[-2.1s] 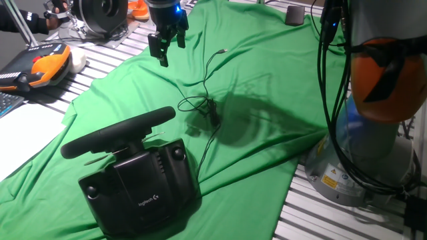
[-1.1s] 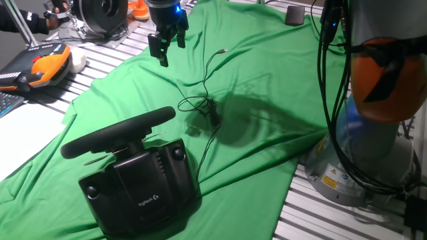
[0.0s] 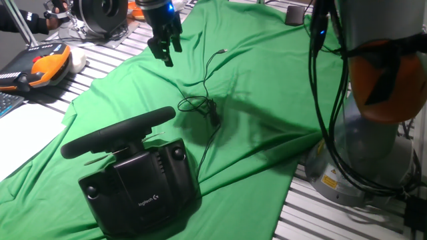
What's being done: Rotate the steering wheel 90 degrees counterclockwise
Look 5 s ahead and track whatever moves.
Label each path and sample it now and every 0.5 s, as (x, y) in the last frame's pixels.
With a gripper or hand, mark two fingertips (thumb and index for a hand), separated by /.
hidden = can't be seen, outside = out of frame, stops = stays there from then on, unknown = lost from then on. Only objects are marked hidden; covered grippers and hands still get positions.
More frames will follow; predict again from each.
human hand: (61, 19)/(64, 7) (61, 19)/(64, 8) (60, 19)/(62, 8) (58, 17)/(61, 7) (53, 13)/(55, 6) outside outside outside outside outside outside
gripper: (170, 65)/(178, 52) (173, 62)/(176, 57) (175, 60)/(175, 60) (175, 60)/(175, 60) (174, 60)/(174, 60) (174, 60)/(174, 60) (174, 60)/(174, 60) (157, 66)/(157, 66) (146, 67)/(146, 67) (140, 84)/(140, 84) (129, 99)/(129, 99)

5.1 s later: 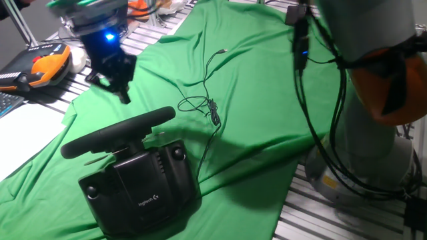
gripper: (129, 99)/(129, 99) (125, 103)/(125, 103) (125, 103)/(125, 103) (125, 103)/(125, 103) (126, 108)/(126, 108) (122, 115)/(122, 115) (123, 114)/(123, 114) (123, 114)/(123, 114) (123, 114)/(123, 114) (123, 114)/(123, 114) (126, 119)/(126, 119)

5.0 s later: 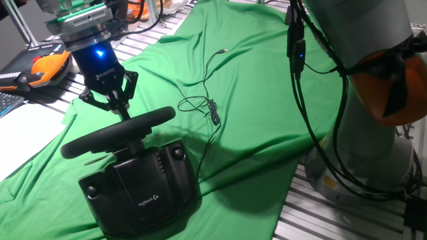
gripper: (126, 119)/(126, 119) (127, 123)/(127, 123) (130, 127)/(130, 127) (133, 126)/(133, 126) (136, 125)/(136, 125) (138, 124)/(138, 124) (140, 123)/(140, 123) (141, 122)/(141, 122) (143, 121)/(143, 121) (145, 122)/(145, 122) (146, 123)/(146, 123)

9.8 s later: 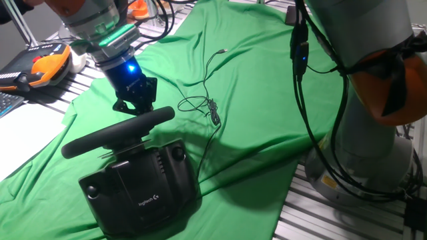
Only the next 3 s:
gripper: (152, 120)/(152, 120) (149, 121)/(149, 121) (146, 121)/(146, 121) (142, 109)/(142, 109) (139, 89)/(139, 89) (150, 82)/(150, 82) (152, 83)/(152, 83)

